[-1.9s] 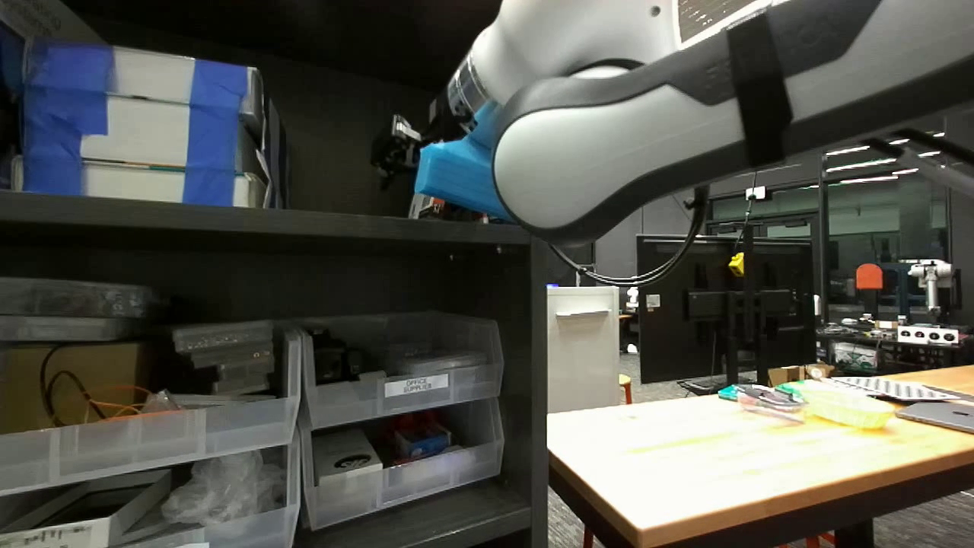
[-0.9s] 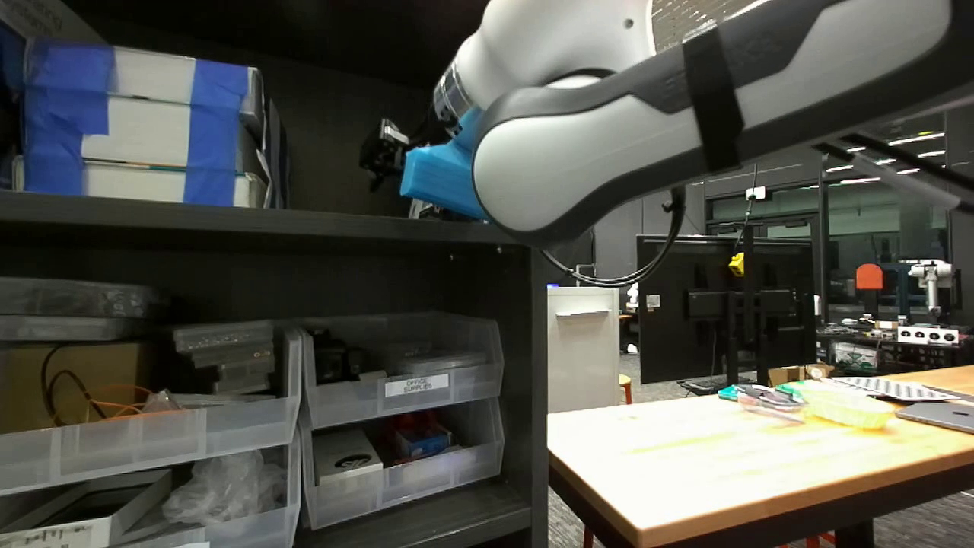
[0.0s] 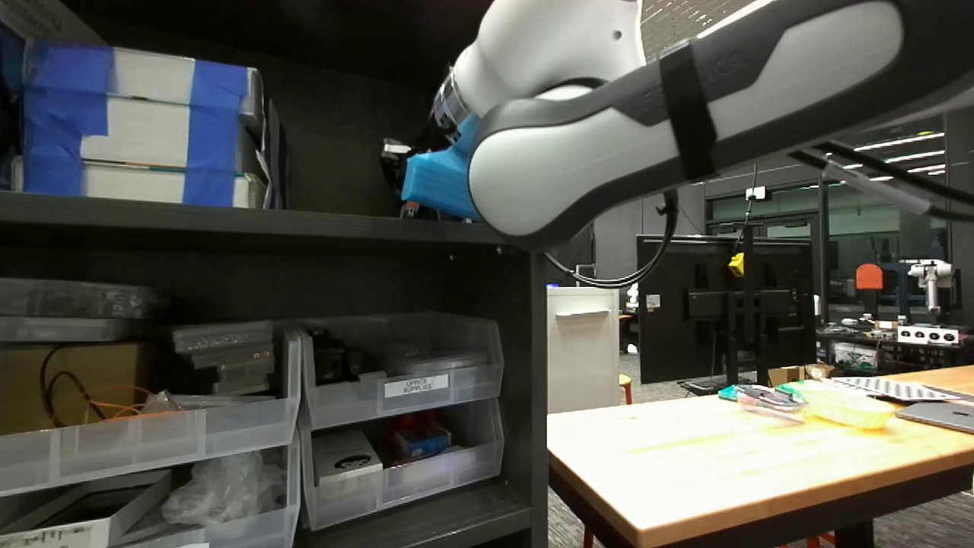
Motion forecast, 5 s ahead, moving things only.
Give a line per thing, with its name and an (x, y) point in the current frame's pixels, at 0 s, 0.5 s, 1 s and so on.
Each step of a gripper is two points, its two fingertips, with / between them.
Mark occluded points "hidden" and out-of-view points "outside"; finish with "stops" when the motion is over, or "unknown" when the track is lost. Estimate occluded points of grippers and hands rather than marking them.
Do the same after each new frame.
orange and white book: (446, 154) (442, 153) (442, 152) (455, 152) (464, 151) (462, 152) (462, 152) (466, 149) (478, 135) (496, 129) (513, 129)
gripper: (420, 206)/(401, 200) (417, 205)/(406, 202) (424, 204)/(413, 200) (445, 199)/(434, 195) (456, 199)/(445, 194) (450, 203)/(440, 199) (452, 203)/(442, 199) (457, 200)/(446, 197) (477, 182)/(466, 177) (502, 178)/(492, 173) (521, 182)/(511, 177)

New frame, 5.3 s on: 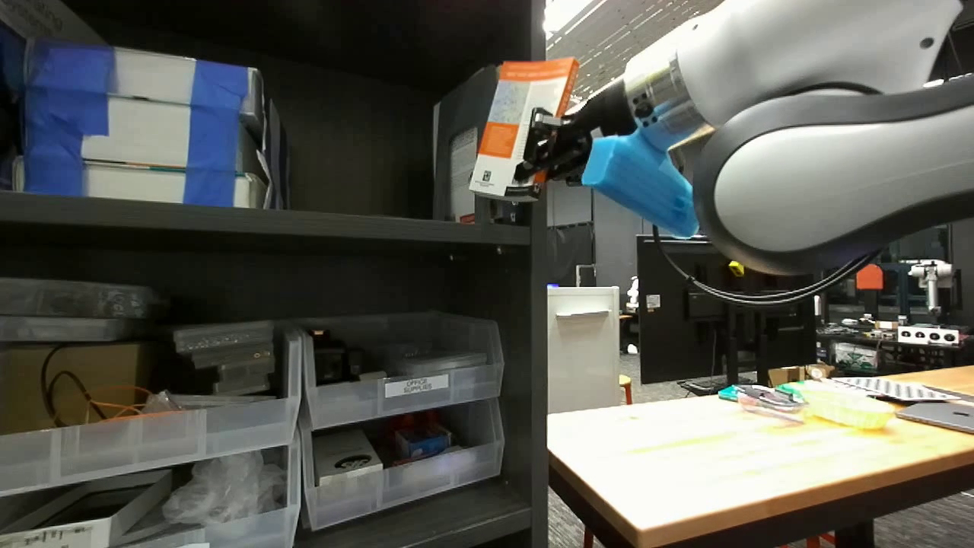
orange and white book: (522, 129) (568, 119) (590, 129) (608, 144) (617, 150) (625, 169) (628, 186) (635, 210) (632, 238) (628, 267) (622, 294)
gripper: (530, 180)/(520, 175) (564, 162)/(555, 156) (590, 166)/(581, 160) (606, 177)/(598, 171) (615, 184)/(606, 179) (623, 203)/(615, 200) (625, 216)/(616, 213) (634, 238)/(625, 235) (633, 263)/(625, 261) (630, 292)/(621, 291) (627, 319)/(618, 318)

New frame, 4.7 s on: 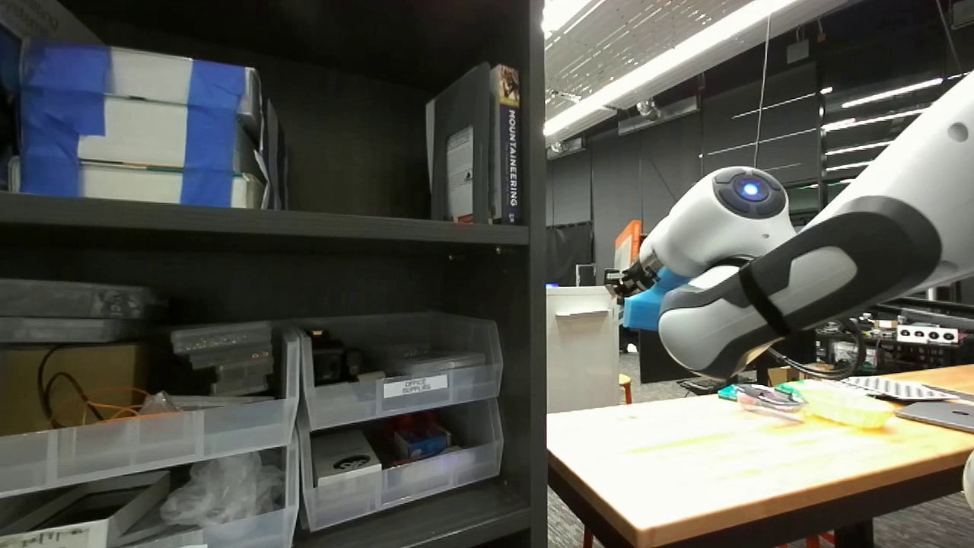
orange and white book: (627, 277) (620, 303) (618, 315) (617, 325) (616, 335) (615, 341) (614, 351) (613, 364) (612, 376) hidden hidden
gripper: (630, 301)/(621, 300) (624, 329)/(615, 328) (619, 352)/(610, 351) (623, 356)/(614, 356) (620, 359)/(612, 359) (621, 362)/(614, 362) (620, 367)/(612, 369) (620, 382)/(612, 384) (623, 391)/(616, 393) stops

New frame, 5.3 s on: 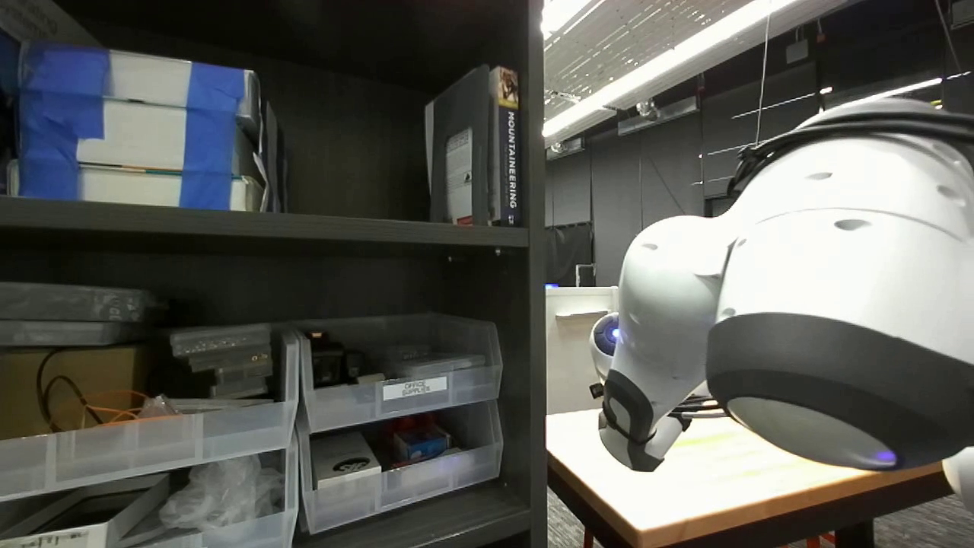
gripper: (628, 391)/(621, 393) (638, 421)/(630, 422) (633, 428)/(625, 429) (637, 421)/(629, 422) (639, 416)/(631, 418) (639, 419)/(631, 420) (626, 423)/(618, 423) (600, 398)/(592, 395) (652, 376)/(645, 374) (667, 365)/(660, 362) (629, 396)/(622, 394)

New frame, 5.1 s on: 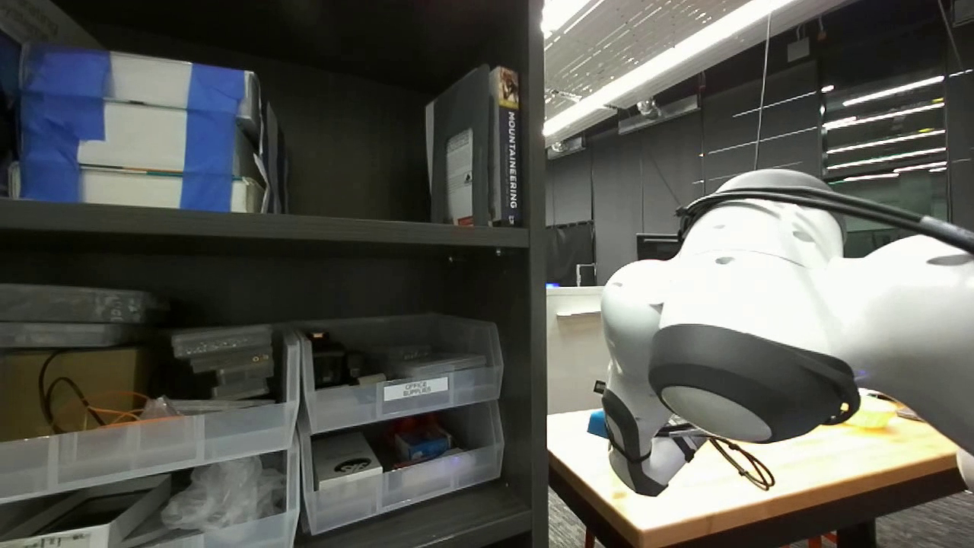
gripper: (627, 401)/(620, 399) (624, 420)/(617, 418) (635, 433)/(628, 431) (644, 448)/(634, 445) (648, 456)/(630, 450) (648, 456)/(630, 450) (622, 408)/(587, 397) (616, 398)/(578, 385) (613, 393)/(576, 381) (613, 386)/(576, 373) (614, 386)/(576, 373)

